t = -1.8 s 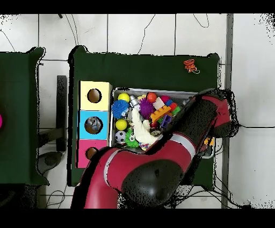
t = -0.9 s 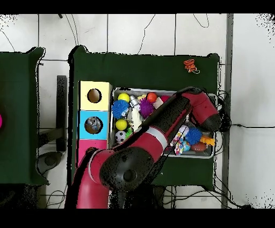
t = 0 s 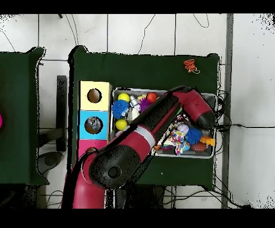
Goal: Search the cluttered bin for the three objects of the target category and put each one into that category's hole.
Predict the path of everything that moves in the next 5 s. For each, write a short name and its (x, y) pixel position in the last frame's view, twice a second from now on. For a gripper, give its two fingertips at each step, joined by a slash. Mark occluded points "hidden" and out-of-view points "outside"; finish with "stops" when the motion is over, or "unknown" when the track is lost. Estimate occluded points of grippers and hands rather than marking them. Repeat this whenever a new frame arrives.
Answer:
gripper: (187, 111)/(193, 106) (196, 107)/(202, 102) (206, 110)/(213, 105) (206, 114)/(213, 109) (204, 115)/(211, 111) (203, 112)/(211, 109) (203, 111)/(211, 108) (203, 111)/(211, 108) (200, 113)/(208, 109) (198, 112)/(206, 108) (200, 110)/(208, 106)

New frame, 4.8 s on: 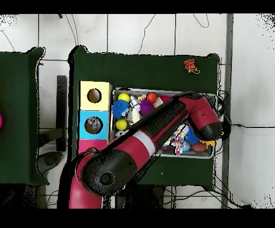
gripper: (199, 111)/(207, 107) (200, 106)/(209, 103) (200, 105)/(209, 103) (198, 105)/(206, 104) (193, 105)/(201, 104) (191, 109)/(199, 108) (193, 115)/(201, 115) (198, 114)/(206, 117) (202, 115)/(210, 118) stops

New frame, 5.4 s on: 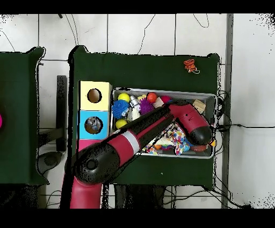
gripper: (201, 121)/(210, 123) (200, 127)/(209, 128) (200, 127)/(208, 128) (200, 129)/(208, 130) (199, 129)/(208, 130) (198, 130)/(207, 130) (197, 126)/(205, 128) (200, 124)/(209, 126) (200, 123)/(209, 125) (195, 121)/(203, 123) (191, 119)/(199, 120)

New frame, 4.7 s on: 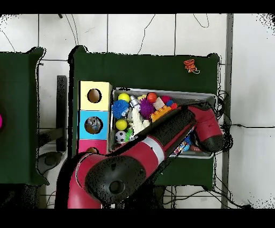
gripper: (192, 119)/(200, 121) (191, 119)/(199, 120) (195, 123)/(203, 124) (195, 122)/(203, 123) (197, 117)/(204, 119) (195, 112)/(203, 114) (193, 110)/(201, 111) (189, 114)/(197, 114) (190, 116)/(198, 114) (195, 126)/(203, 123) (197, 130)/(205, 128)

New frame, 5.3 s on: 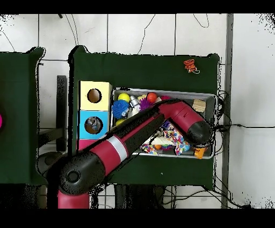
gripper: (199, 129)/(207, 128) (205, 124)/(205, 124) (206, 122)/(206, 122) (204, 121)/(212, 120) (203, 118)/(213, 117) (199, 117)/(208, 117) (198, 119)/(207, 119) (201, 118)/(209, 118) (197, 118)/(205, 119) (191, 117)/(199, 118) (192, 118)/(200, 118)

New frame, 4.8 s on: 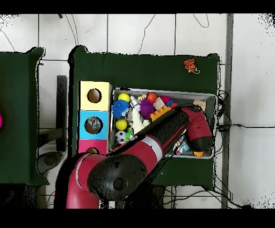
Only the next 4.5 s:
orange plastic toy wall piece: (199, 149) (200, 147) (201, 145) (199, 145) (200, 144) stops
gripper: (192, 116)/(200, 117) (193, 122)/(201, 121) (196, 127)/(203, 125) (196, 128)/(203, 126) (195, 127)/(203, 126) (196, 126)/(202, 126) stops

